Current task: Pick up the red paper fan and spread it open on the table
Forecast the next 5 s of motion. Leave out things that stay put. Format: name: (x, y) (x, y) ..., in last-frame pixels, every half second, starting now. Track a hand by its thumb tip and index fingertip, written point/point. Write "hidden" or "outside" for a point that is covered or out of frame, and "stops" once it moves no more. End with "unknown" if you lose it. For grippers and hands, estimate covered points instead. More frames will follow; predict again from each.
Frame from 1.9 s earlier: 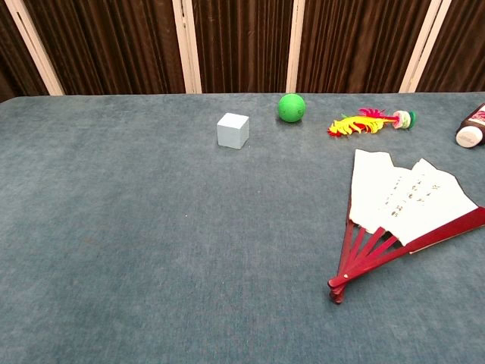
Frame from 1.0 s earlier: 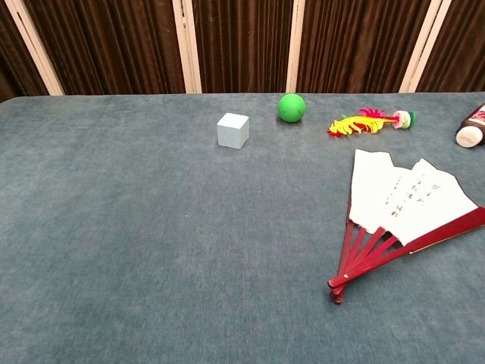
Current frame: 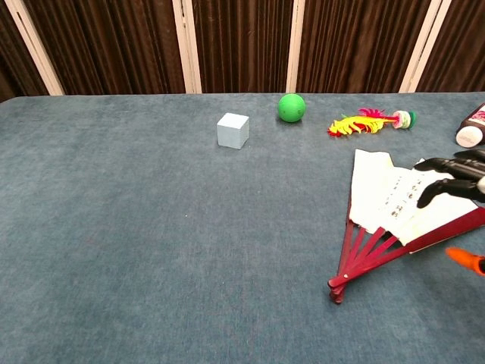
red paper folding fan: (400, 213) (400, 213) (400, 213) (400, 213) (400, 213) (400, 213) (394, 212) (394, 216) (396, 209) (409, 194) (391, 139)
right robot hand: (446, 250)/(419, 206) (437, 244)/(412, 204) (433, 243)/(410, 206) (435, 247)/(415, 215) (434, 253)/(415, 223) (426, 249)/(413, 227) (416, 244)/(413, 230) (415, 244)/(422, 234) (418, 236)/(433, 222) (435, 197)/(450, 177) (429, 118)/(447, 88)

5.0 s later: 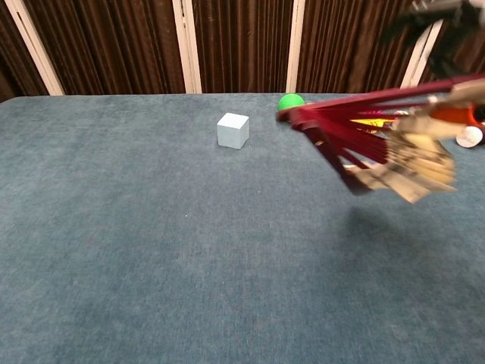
red paper folding fan: (390, 135) (305, 119) (229, 85) (131, 63) (85, 71) (86, 69) (123, 58) (168, 50) (201, 54) (218, 89) (230, 99)
left robot hand: outside outside (15, 212)/(48, 107) (41, 207)/(69, 104) (73, 199)/(81, 112) (77, 167)/(67, 127) (61, 150)/(45, 116) (33, 116)/(23, 89) (28, 105)/(24, 82) (39, 119)/(43, 34) (34, 127)/(37, 23)
right robot hand: (429, 113)/(447, 82) (362, 58)/(374, 30) outside outside outside outside outside outside (314, 15)/(332, 0) (320, 68)/(338, 47) (338, 79)/(354, 58)

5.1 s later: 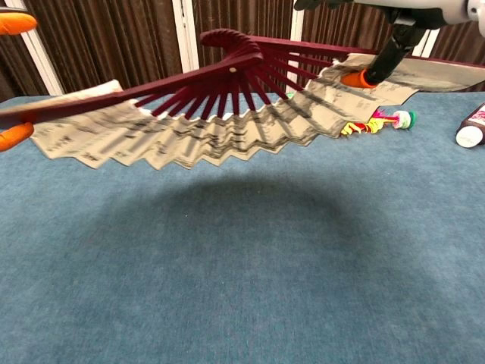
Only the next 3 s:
red paper folding fan: (231, 100) (275, 137) (308, 147) (313, 138) (299, 153) (303, 206) (303, 206)
left robot hand: (33, 127)/(36, 23) (19, 122)/(9, 5) (12, 143)/(9, 29) (6, 159)/(7, 52) (6, 166)/(11, 62) (7, 168)/(13, 64) outside
right robot hand: (341, 80)/(356, 58) (377, 88)/(375, 59) (421, 87)/(412, 63) (427, 43)/(418, 18) outside outside outside

